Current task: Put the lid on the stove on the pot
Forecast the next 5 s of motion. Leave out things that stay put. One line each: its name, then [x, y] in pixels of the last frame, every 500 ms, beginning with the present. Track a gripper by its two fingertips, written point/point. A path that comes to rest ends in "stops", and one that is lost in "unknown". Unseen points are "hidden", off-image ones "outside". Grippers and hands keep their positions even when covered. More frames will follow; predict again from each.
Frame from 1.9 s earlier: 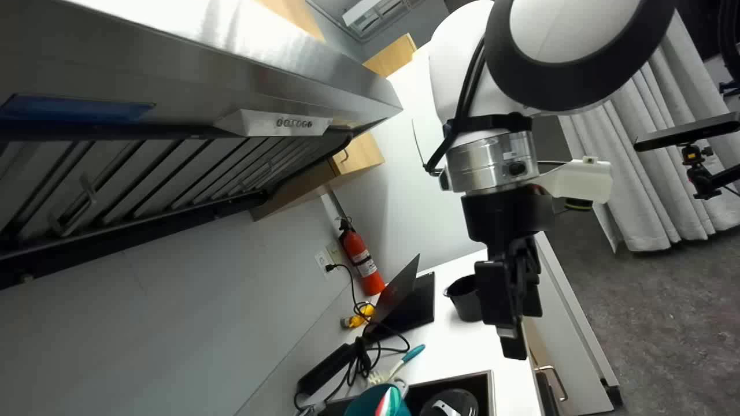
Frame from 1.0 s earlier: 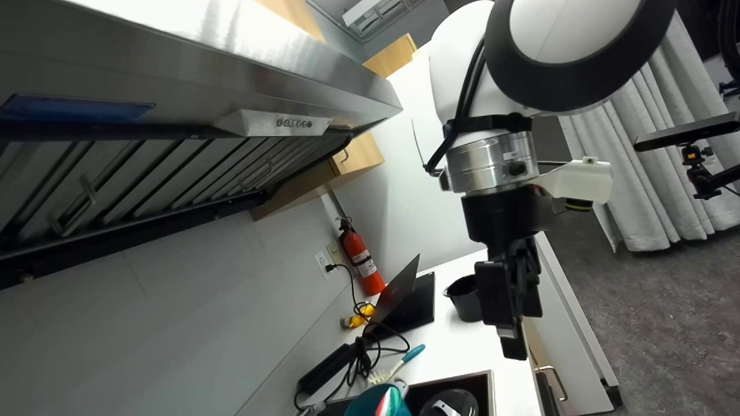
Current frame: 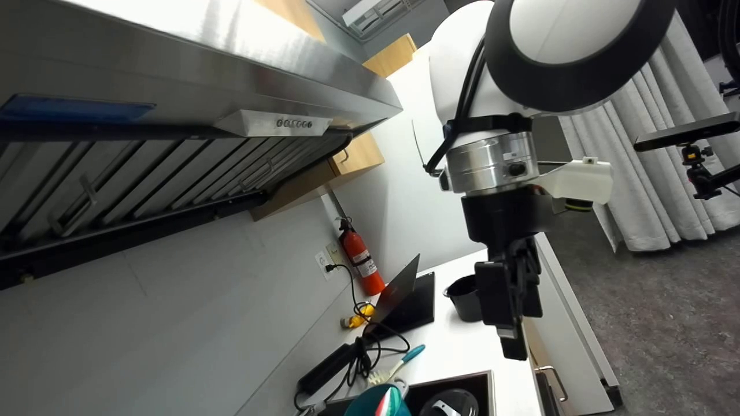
gripper: [532, 315]/[517, 354] [532, 315]/[517, 354] [530, 319]/[514, 358] [519, 324]/[502, 358] [492, 333]/[480, 371] [467, 347]/[453, 385] [457, 367]/[440, 406] [452, 374]/[430, 414] [456, 383]/outside [453, 392]/[443, 407] [449, 391]/[445, 396]

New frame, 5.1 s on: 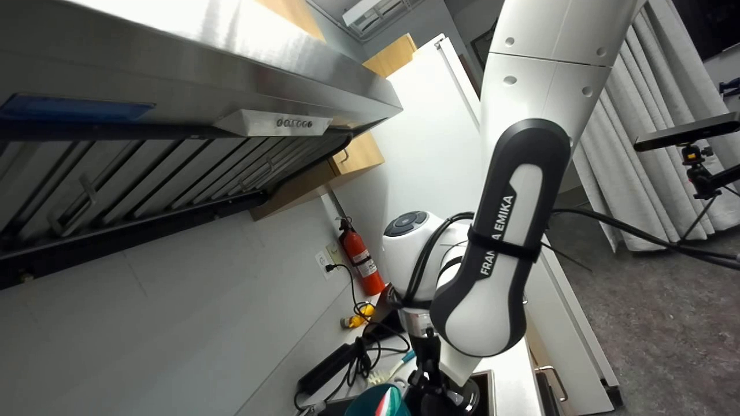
glass pot lid: [450, 400] [423, 375] [426, 348] [410, 351] [390, 376] [375, 398] [364, 410] [363, 411] [364, 410] [367, 408] [369, 405]
gripper: [447, 390]/[443, 395] [419, 363]/[416, 369] [422, 337]/[419, 342] [409, 337]/[406, 343] [385, 362]/[382, 368] [374, 380]/[371, 387] [364, 387]/[361, 393] [364, 391]/[361, 399] [367, 376]/[351, 412] [361, 360]/[338, 407] [400, 348]/[383, 397]

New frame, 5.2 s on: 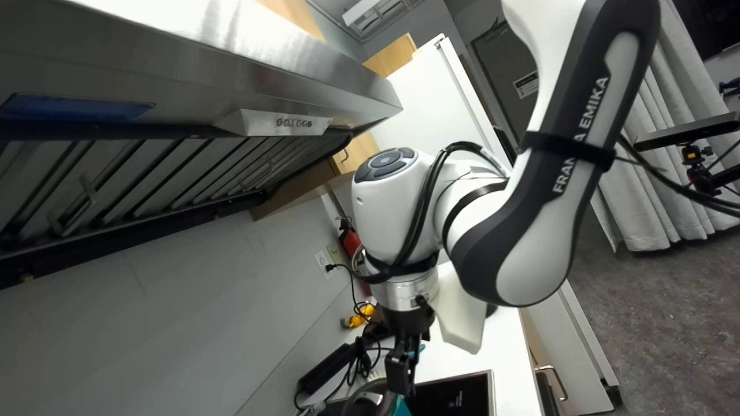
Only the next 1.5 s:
gripper: [422, 341]/[407, 391] [482, 312]/[471, 363] [527, 284]/[515, 336] [540, 279]/[526, 331]

